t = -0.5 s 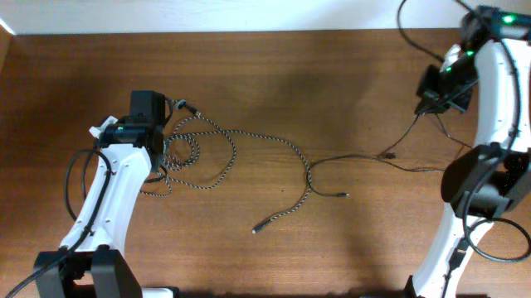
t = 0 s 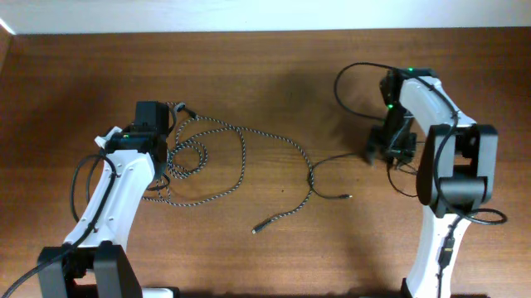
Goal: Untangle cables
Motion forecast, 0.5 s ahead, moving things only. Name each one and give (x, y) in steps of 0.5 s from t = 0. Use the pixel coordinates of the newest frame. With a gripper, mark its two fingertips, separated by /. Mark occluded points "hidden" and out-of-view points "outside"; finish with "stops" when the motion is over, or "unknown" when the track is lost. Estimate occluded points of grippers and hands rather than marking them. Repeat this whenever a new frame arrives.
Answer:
robot's right gripper: (370, 163)/(394, 168) (358, 154)/(365, 153)

